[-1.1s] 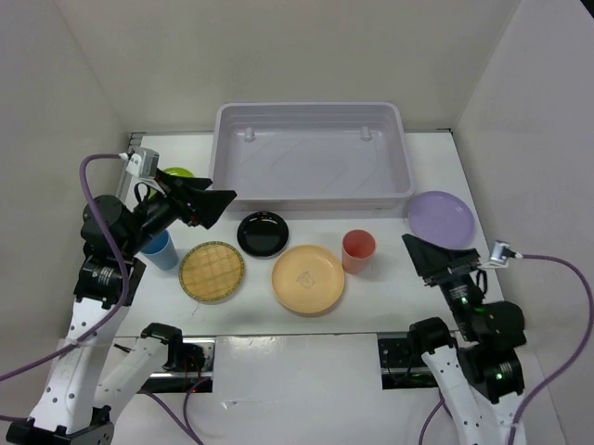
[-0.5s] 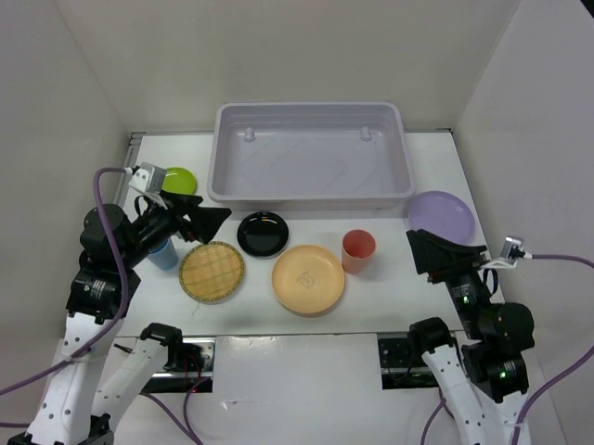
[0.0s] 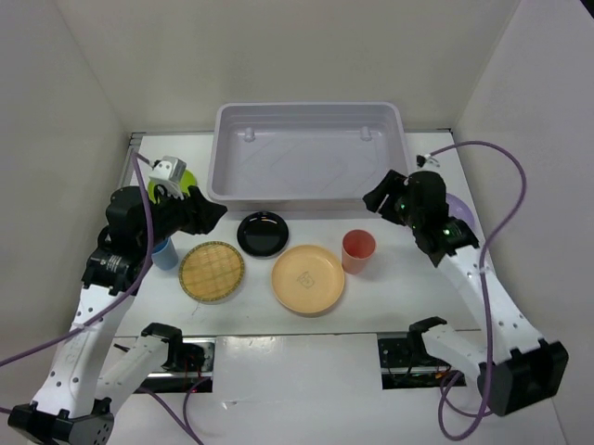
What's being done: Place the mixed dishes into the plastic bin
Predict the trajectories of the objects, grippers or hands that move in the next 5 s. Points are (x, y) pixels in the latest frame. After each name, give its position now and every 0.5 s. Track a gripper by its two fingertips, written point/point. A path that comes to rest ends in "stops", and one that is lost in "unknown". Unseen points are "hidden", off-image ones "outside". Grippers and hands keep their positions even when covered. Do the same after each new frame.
salmon pink cup: (357, 251) (354, 249) (350, 245) (341, 208) (329, 105) (348, 117) (353, 131) (356, 132) (357, 138) (355, 160) (353, 160)
robot's left gripper: (209, 203)/(226, 207) (204, 206)/(221, 210) (202, 205)/(221, 210) (198, 207)/(218, 211) (198, 202)/(219, 207) (204, 205)/(223, 210) (202, 207)/(223, 212) (202, 208)/(224, 213) (202, 211)/(224, 216) (190, 214)/(214, 215) (166, 228)/(189, 218)
robot's right gripper: (366, 197)/(384, 205) (365, 223)/(384, 228) (365, 240)/(370, 241) (359, 229)/(359, 229) (347, 103)/(347, 103) (366, 115)/(366, 115) (366, 135)/(366, 135) (362, 131)/(375, 137) (357, 115)/(375, 124) (359, 94)/(380, 104) (364, 54)/(397, 62)

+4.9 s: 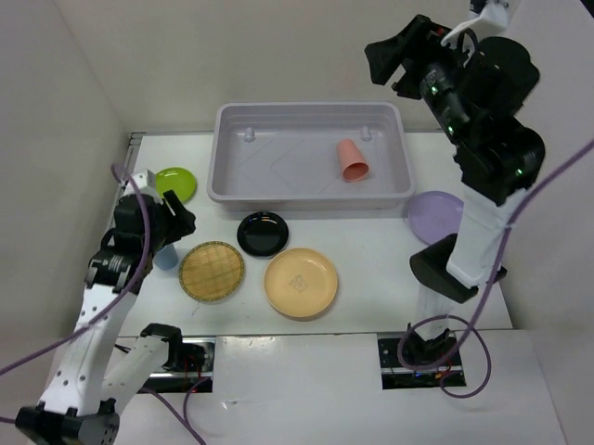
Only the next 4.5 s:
blue cup: (160, 249) (160, 249) (156, 242) (147, 199) (217, 180) (245, 173) (247, 172) stops
light orange plate: (301, 283) (301, 283) (301, 283) (301, 283) (301, 283) (301, 283) (301, 283) (295, 283) (286, 283) (284, 283)
robot's left gripper: (172, 223)/(192, 215) (150, 233)/(172, 223) (165, 243)/(179, 238) (147, 176)/(147, 176) (244, 154)/(244, 154) (254, 163)/(255, 163) (251, 172)/(257, 172) (243, 169)/(266, 171) (233, 114)/(263, 115) (154, 92)/(194, 89)
robot's right gripper: (365, 48)/(397, 57) (354, 75)/(386, 81) (379, 74)/(412, 79) (378, 76)/(410, 80) (517, 111)/(538, 116) (341, 199)/(365, 205) (330, 258)/(352, 263) (313, 278)/(335, 280) (318, 279)/(320, 279) (324, 280)/(324, 280)

